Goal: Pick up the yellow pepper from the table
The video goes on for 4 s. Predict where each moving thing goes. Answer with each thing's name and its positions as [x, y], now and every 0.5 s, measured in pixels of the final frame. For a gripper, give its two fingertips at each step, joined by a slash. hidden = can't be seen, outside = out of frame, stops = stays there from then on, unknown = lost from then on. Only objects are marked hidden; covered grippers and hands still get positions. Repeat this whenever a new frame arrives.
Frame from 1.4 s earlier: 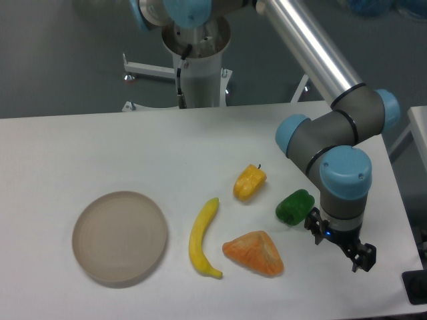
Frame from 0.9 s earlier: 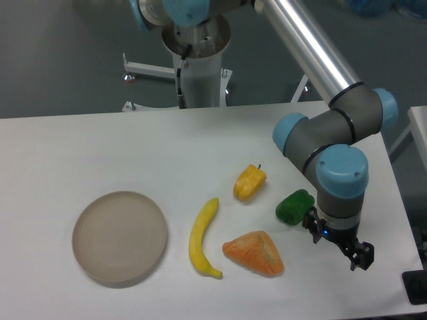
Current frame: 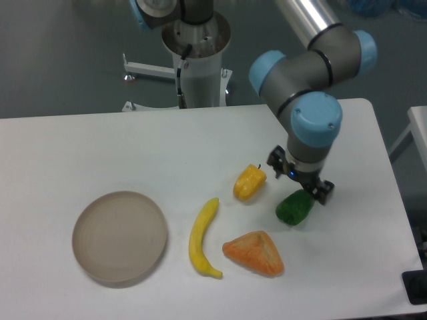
yellow pepper: [250, 183] [250, 183] [250, 183] [250, 183] [250, 183] [251, 183] [261, 190] [271, 197] [278, 202]
gripper: [311, 198]/[280, 175] [283, 178]/[253, 158] [275, 181]/[244, 164] [271, 187]/[242, 169] [267, 185]/[240, 167] [260, 183]/[243, 171] [263, 183]/[252, 175] [283, 192]/[270, 183] [290, 203]/[277, 193]

